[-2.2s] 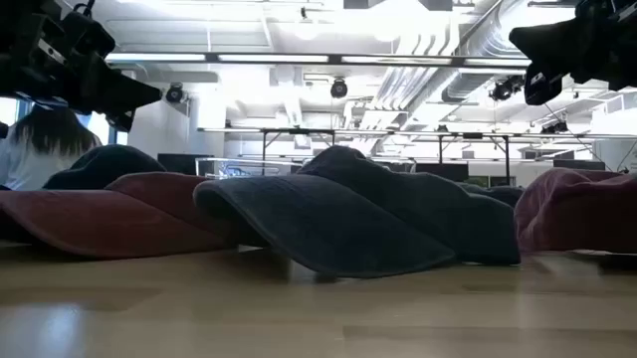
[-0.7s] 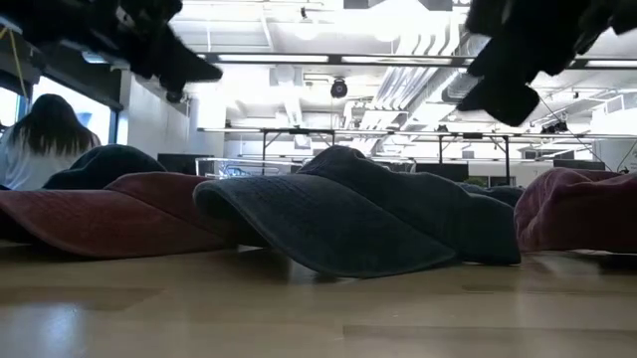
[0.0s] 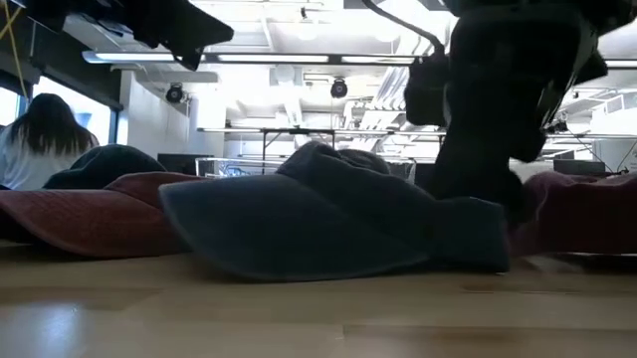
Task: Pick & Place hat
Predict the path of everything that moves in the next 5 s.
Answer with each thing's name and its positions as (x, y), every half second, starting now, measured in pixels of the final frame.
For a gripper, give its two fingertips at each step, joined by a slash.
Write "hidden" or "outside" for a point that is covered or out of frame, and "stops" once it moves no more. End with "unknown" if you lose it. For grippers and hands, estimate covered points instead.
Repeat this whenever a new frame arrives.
dark blue baseball cap: (333, 218) (323, 199) (408, 85) (466, 163) (494, 166) (438, 138) (363, 104) (352, 65) (443, 20) (390, 34) (358, 37)
maroon baseball cap: (582, 213) (569, 214) (569, 214) hidden hidden hidden (569, 214) stops
robot's left gripper: (236, 42)/(236, 42) (270, 32)/(270, 32) (359, 7)/(357, 5) (380, 102)/(357, 70) (417, 113)/(408, 57) (411, 121)/(411, 119) outside outside outside outside outside
robot's right gripper: (434, 196)/(433, 225) (419, 136)/(418, 141) outside (496, 20)/(493, 20) (485, 34)/(483, 34) (450, 57)/(449, 57) outside/(453, 5) outside outside outside outside

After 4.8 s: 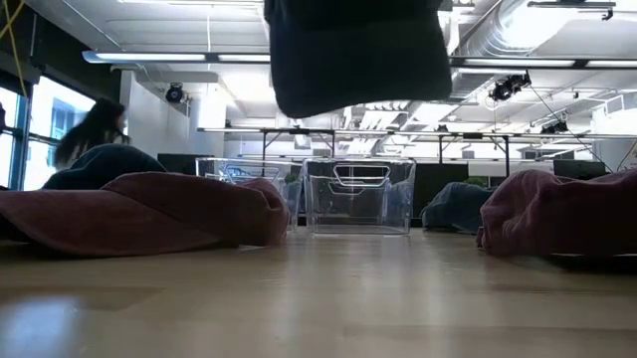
dark blue baseball cap: (358, 42) (358, 30) (370, 42) (383, 28) (354, 10) (371, 3) (351, 5) (349, 5) hidden hidden hidden

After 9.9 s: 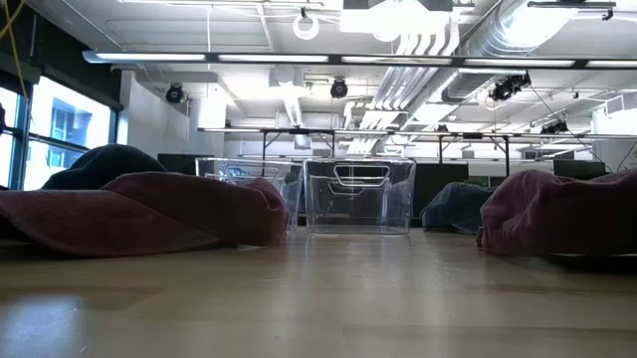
dark blue baseball cap: hidden hidden hidden hidden hidden hidden (386, 19) (355, 87) (354, 134) (353, 156) (354, 162)
robot's left gripper: outside outside outside outside outside outside outside (341, 40)/(341, 40) (347, 91)/(347, 91) (343, 120)/(340, 117) (337, 121)/(337, 120)
robot's right gripper: outside outside outside outside outside outside outside (379, 56)/(379, 57) (376, 102)/(376, 102) (384, 116)/(384, 116) (387, 94)/(382, 104)

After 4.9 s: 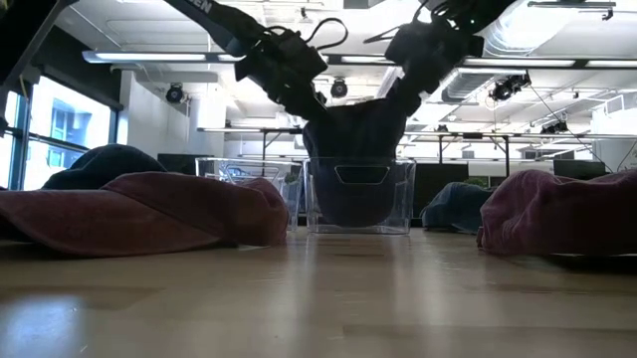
dark blue baseball cap: (354, 162) (353, 164) (354, 153) (355, 147) (358, 148) (362, 151) (365, 153) (366, 147) (364, 135) (362, 138) (360, 140)
robot's left gripper: (338, 122)/(336, 121) (337, 121)/(337, 121) (333, 105)/(331, 103) (346, 83)/(335, 66) (355, 86)/(345, 71) (343, 87)/(342, 85) (352, 77)/(345, 64) (368, 95)/(356, 74) (355, 66)/(346, 54) (353, 80)/(352, 78) (349, 88)/(347, 85)
robot's right gripper: (391, 98)/(387, 104) (363, 121)/(364, 134) (365, 96)/(365, 98) (365, 85)/(365, 86) (367, 88)/(367, 88) (382, 61)/(374, 80) (374, 82)/(373, 85) (374, 74)/(374, 74) (379, 73)/(379, 73) (398, 58)/(384, 88) (389, 89)/(388, 90)

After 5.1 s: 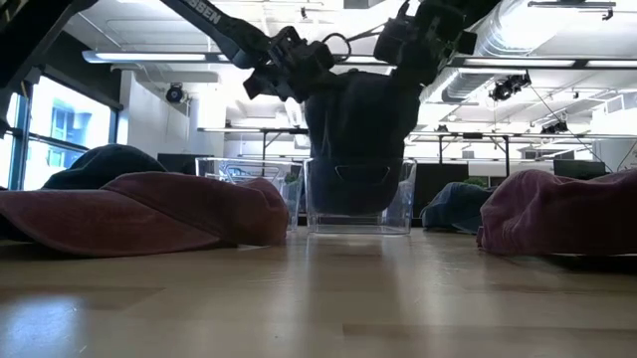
dark blue baseball cap: (359, 140) (359, 142) (356, 134) (351, 155) (350, 162) (344, 174) (342, 178) (342, 179) (343, 178) (344, 177) (345, 183)
robot's left gripper: (347, 85)/(344, 79) (332, 120)/(322, 105) (319, 95)/(318, 94) (322, 119)/(322, 119) (321, 123)/(321, 123) (320, 135)/(320, 135) (309, 140)/(311, 134) (320, 109)/(323, 102) (334, 138)/(338, 133) (348, 121)/(348, 120) (349, 123)/(349, 123)
robot's right gripper: (389, 88)/(388, 91) (392, 77)/(391, 78) (399, 72)/(398, 73) (381, 110)/(381, 110) (380, 127)/(379, 127) (377, 125)/(376, 128) (376, 112)/(377, 122) (380, 86)/(381, 99) (375, 87)/(376, 99) (369, 91)/(369, 99) (369, 96)/(370, 103)

